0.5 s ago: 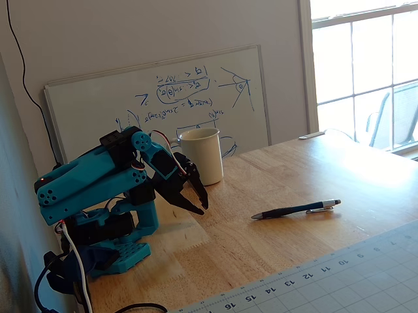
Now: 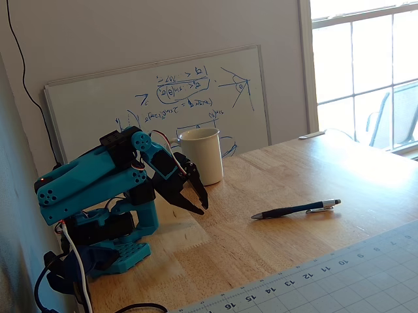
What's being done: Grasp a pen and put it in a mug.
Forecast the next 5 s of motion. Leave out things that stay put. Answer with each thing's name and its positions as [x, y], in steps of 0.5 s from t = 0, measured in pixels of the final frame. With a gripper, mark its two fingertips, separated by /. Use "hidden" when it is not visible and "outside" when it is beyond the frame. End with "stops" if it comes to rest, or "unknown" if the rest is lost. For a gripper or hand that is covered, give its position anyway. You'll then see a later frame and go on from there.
black and silver pen: [297, 209] [297, 209] [297, 209] [296, 209] [293, 206] [290, 202] [288, 170] [273, 124] [249, 110] [224, 101] [211, 109]
gripper: [205, 212]/[206, 210] [204, 202]/[206, 201] [251, 162]/[253, 163] [283, 183]/[296, 195] [287, 206]/[300, 219] [287, 206]/[289, 208] [292, 168]/[294, 170] [272, 129]/[276, 127] [251, 109]/[251, 103] [223, 97]/[221, 92] [218, 104]/[215, 101]

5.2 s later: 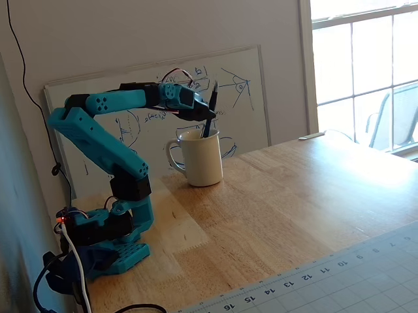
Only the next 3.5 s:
black and silver pen: [209, 117] [203, 129] [207, 141] [209, 145] stops
gripper: [214, 116]/[210, 114] [205, 122]/[195, 118] [222, 98]/[215, 93] [230, 103]/[231, 97] [220, 165]/[222, 162] [212, 205]/[212, 205] [202, 214]/[202, 214] [202, 215]/[202, 215]

